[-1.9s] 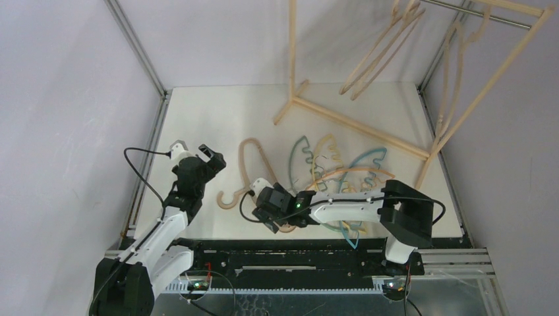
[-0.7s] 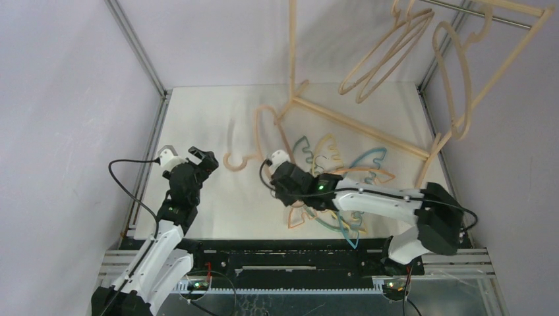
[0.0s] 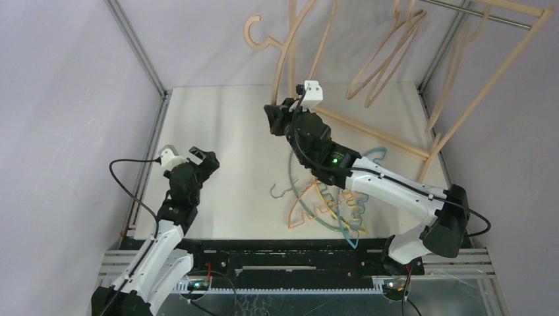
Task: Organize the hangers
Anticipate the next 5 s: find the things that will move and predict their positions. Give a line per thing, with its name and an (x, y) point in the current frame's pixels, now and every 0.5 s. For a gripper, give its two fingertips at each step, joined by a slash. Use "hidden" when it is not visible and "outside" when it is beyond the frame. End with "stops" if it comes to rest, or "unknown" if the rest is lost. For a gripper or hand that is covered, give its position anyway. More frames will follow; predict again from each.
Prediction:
beige wooden hanger: (297, 42) (339, 34) (360, 31) (366, 29) (377, 25) (384, 21) (383, 20) (381, 22) (382, 22) (384, 22) (367, 22)
beige wooden hanger: (383, 50) (380, 49) (382, 49) (386, 46) (400, 43) (414, 42) (411, 42) (404, 42) (408, 37) (420, 32) (413, 33)
beige wooden hanger: (397, 53) (392, 51) (395, 52) (397, 48) (406, 46) (417, 44) (415, 44) (408, 44) (413, 38) (424, 33) (417, 33)
beige wooden hanger: (451, 70) (450, 68) (449, 68) (449, 65) (451, 64) (453, 61) (456, 61) (460, 62) (461, 56) (455, 55) (452, 55)
wooden clothes rack: (406, 79) (406, 79) (406, 78) (409, 76) (410, 74) (412, 72) (412, 72) (412, 72) (413, 72) (415, 69) (410, 72)
robot's right gripper: (273, 106)/(274, 106) (303, 70)/(304, 71) (318, 54)/(319, 54) (326, 54)/(327, 54) (338, 55)/(339, 55) (347, 49)/(347, 49) (343, 52)/(343, 52) (343, 51)/(343, 51) (343, 49)/(344, 49) (347, 41)/(348, 41) (331, 42)/(331, 43)

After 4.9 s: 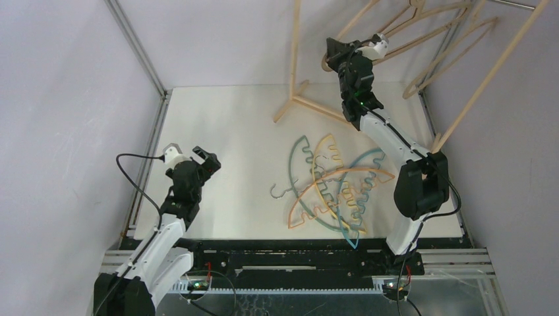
beige wooden hanger: (371, 22) (343, 20) (330, 24) (340, 22) (335, 28) (333, 36) (335, 32) (347, 25) (357, 23) (364, 23) (372, 25)
beige wooden hanger: (415, 31) (404, 45) (396, 49) (395, 51) (392, 55) (391, 55) (391, 56) (392, 55) (393, 55) (395, 54) (398, 54)
beige wooden hanger: (418, 31) (407, 47) (399, 51) (399, 53) (396, 56) (395, 57) (395, 58) (396, 57) (397, 57) (399, 56) (403, 55)
beige wooden hanger: (453, 52) (445, 70) stops
wooden clothes rack: (411, 72) (407, 77) stops
robot's right gripper: (334, 42)/(335, 42) (304, 46)/(305, 46) (294, 53)/(294, 54) (298, 42)/(299, 42) (294, 52)/(295, 53) (298, 77)/(298, 77) (297, 67)/(298, 67) (311, 56)/(311, 56) (319, 56)/(319, 56) (327, 50)/(328, 50) (333, 49)/(334, 50)

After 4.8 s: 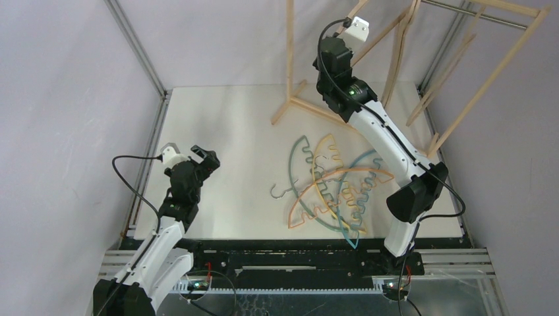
beige wooden hanger: (369, 23) (380, 30) (364, 33) (360, 40) (357, 43) (353, 45) (359, 45) stops
beige wooden hanger: (445, 73) (449, 69) (449, 68) (450, 69) (452, 70) (454, 70) (454, 71) (454, 70) (454, 63) (449, 58) (454, 65)
robot's right gripper: (332, 49)/(333, 49) (341, 58)/(342, 59) (322, 69)/(340, 77) (322, 84)/(350, 93) (349, 88)/(382, 99) (418, 98)/(418, 98) (462, 80)/(462, 80) (454, 76)/(454, 76) (471, 60)/(471, 60) (449, 63)/(449, 63) (424, 58)/(424, 58)

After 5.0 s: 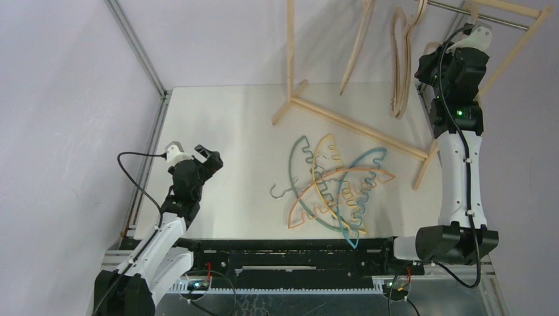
beige wooden hanger: (358, 44) (352, 45) (354, 44) (351, 45) (357, 40) (351, 45) (350, 42) (330, 34) (311, 27) (307, 30) (314, 29)
beige wooden hanger: (401, 57) (397, 55) (396, 55) (398, 54) (394, 53) (385, 51) (364, 44) (334, 35) (313, 27) (309, 30) (318, 29)
beige wooden hanger: (405, 58) (401, 57) (399, 57) (402, 56) (398, 55) (389, 52) (368, 45) (338, 36) (316, 28) (312, 30) (322, 30)
beige wooden hanger: (454, 65) (444, 66) (441, 69) (443, 66) (430, 62) (404, 56) (375, 45) (341, 37) (318, 28) (315, 30) (327, 32)
robot's right gripper: (424, 58)/(424, 58) (410, 60)/(410, 60) (465, 67)/(465, 67) (464, 67)/(464, 67) (470, 48)/(470, 48) (429, 21)/(429, 21) outside (356, 4)/(356, 4) (322, 4)/(322, 4) (319, 16)/(323, 17) (328, 45)/(351, 49)

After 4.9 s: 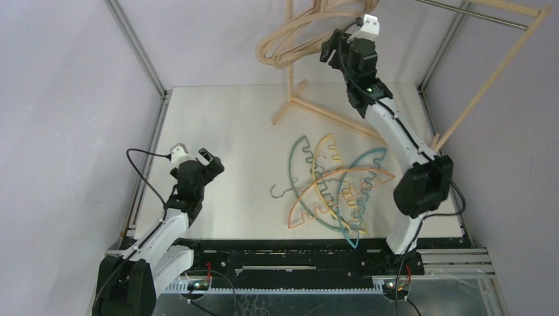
beige wooden hanger: (328, 32) (320, 27) (318, 24) (316, 27) (318, 27) (315, 29) (319, 29) (315, 29) (318, 28) (316, 29) (321, 26)
orange wavy plastic hanger: (337, 190) (337, 190) (337, 190) (337, 190) (337, 190) (337, 190) (336, 190) (327, 196) (332, 157) (334, 120) (363, 85)
robot's left gripper: (197, 171)/(217, 158) (202, 174)/(222, 162) (207, 174)/(226, 164) (255, 177)/(272, 181) (280, 198)/(292, 207) (293, 202)/(304, 211) (296, 203)/(302, 207) (291, 205)/(291, 205) (282, 169)/(282, 169) (285, 137)/(285, 137) (300, 104)/(300, 104)
robot's right gripper: (324, 44)/(344, 48) (348, 68)/(378, 75) (324, 176)/(351, 176) (333, 173)/(359, 181) (354, 164)/(375, 177) (354, 164)/(375, 177) (359, 167)/(380, 180) (361, 165)/(382, 179) (376, 156)/(395, 171) (390, 145)/(409, 155) (404, 140)/(424, 148)

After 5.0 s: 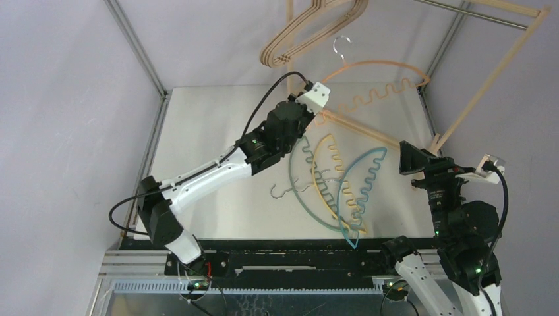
orange wavy plastic hanger: (363, 85) (382, 66) (396, 49) (401, 35) (405, 38) (399, 35) (383, 24) (353, 26) (341, 34) stops
robot's left gripper: (301, 101)/(301, 101) (323, 69)/(323, 69) (329, 69)/(329, 69) (327, 60)/(327, 60) (335, 57)/(335, 57) (333, 55)/(333, 55) (314, 61)/(317, 63) (296, 74)/(319, 87) (271, 119)/(294, 131) (269, 153)/(290, 161) (264, 164)/(285, 171)
robot's right gripper: (403, 140)/(423, 148) (402, 137)/(423, 146) (400, 135)/(424, 144) (400, 134)/(424, 144) (400, 133)/(425, 143) (400, 133)/(425, 143) (400, 134)/(426, 144) (399, 134)/(426, 145) (387, 138)/(414, 147) (357, 165)/(379, 171) (337, 201)/(356, 204)

